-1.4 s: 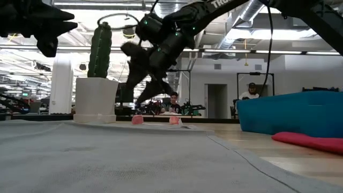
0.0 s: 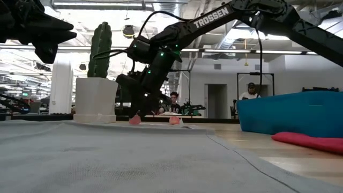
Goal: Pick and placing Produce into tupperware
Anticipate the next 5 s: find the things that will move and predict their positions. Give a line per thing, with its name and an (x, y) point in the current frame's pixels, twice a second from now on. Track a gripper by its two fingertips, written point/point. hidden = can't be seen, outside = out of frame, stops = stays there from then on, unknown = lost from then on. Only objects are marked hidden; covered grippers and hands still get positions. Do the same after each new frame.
pink produce piece: (135, 120) (135, 111) (134, 103) (140, 75) (156, 17) hidden hidden hidden hidden hidden (284, 79)
robot's left gripper: (76, 34)/(73, 28) (76, 34)/(73, 28) (76, 34)/(73, 29) (75, 31)/(72, 25) (75, 23)/(72, 17) (74, 21)/(70, 14) (75, 23)/(72, 16) (75, 22)/(72, 16) (75, 23)/(71, 17) (80, 36)/(80, 32) (81, 35)/(82, 32)
robot's right gripper: (129, 117)/(137, 119) (132, 118)/(136, 119) (125, 99)/(129, 101) (133, 80)/(136, 82) (154, 16)/(156, 19) outside outside outside outside (266, 19)/(267, 23) (275, 61)/(277, 64)

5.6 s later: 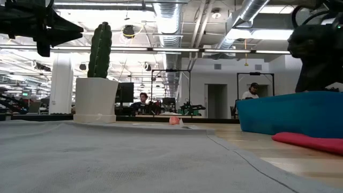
pink produce piece: (174, 121) (174, 121) (174, 121) (174, 121) (174, 121) (172, 120) (163, 120) (155, 119) (136, 120) (132, 120) (132, 120)
robot's left gripper: (83, 35)/(83, 31) (83, 34)/(84, 30) (83, 33)/(83, 29) (83, 33)/(83, 29) (83, 32)/(84, 28) (83, 31)/(84, 27) (84, 30)/(84, 26) (84, 30)/(84, 25) (84, 29)/(84, 25) (84, 27)/(83, 23) (84, 32)/(83, 28)
robot's right gripper: (297, 92)/(301, 97) (264, 76)/(272, 88) (208, 51)/(214, 65) (179, 78)/(189, 84) (169, 96)/(179, 100) (170, 110)/(181, 114) (170, 112)/(182, 117) (167, 115)/(180, 121) (163, 108)/(173, 114) (144, 92)/(147, 98) outside

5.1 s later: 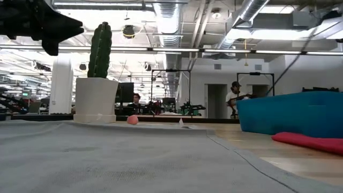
robot's left gripper: (84, 30)/(83, 26) (83, 27)/(82, 22) (90, 40)/(88, 36) (109, 66)/(109, 63) (123, 61)/(124, 57) (125, 60)/(125, 57) (137, 83)/(139, 80) (143, 98)/(149, 96) (129, 105)/(137, 105) (131, 119)/(138, 118) (133, 124)/(140, 124)
robot's right gripper: outside outside (270, 6)/(258, 17) (269, 29)/(257, 38) (285, 27)/(270, 34) (297, 23)/(283, 30) (283, 38)/(274, 44) stops

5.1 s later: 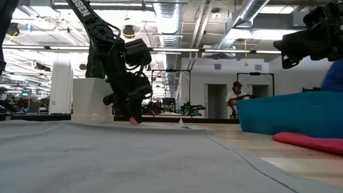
pink produce piece: (135, 120) (139, 119) (166, 80) (171, 16) hidden hidden hidden (92, 18) (120, 46) (157, 57) (208, 58)
robot's left gripper: (133, 124)/(140, 124) (140, 122)/(145, 121) (167, 85)/(171, 81) (175, 22)/(175, 13) outside (111, 0)/outside outside (101, 21)/(95, 13) (118, 39)/(119, 34) (160, 63)/(162, 57) (214, 56)/(217, 48)

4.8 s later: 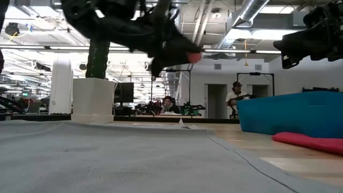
pink produce piece: (194, 56) (237, 62) hidden hidden hidden hidden hidden hidden hidden hidden hidden
robot's left gripper: (196, 59)/(199, 52) (239, 64)/(243, 56) (267, 82)/(272, 74) (263, 91)/(273, 79) (261, 56)/(268, 39) (239, 9)/outside outside outside (21, 31)/outside outside outside

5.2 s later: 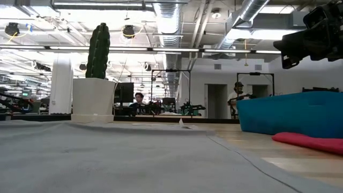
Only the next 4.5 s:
robot's left gripper: outside outside outside outside (3, 36)/outside outside outside outside outside outside

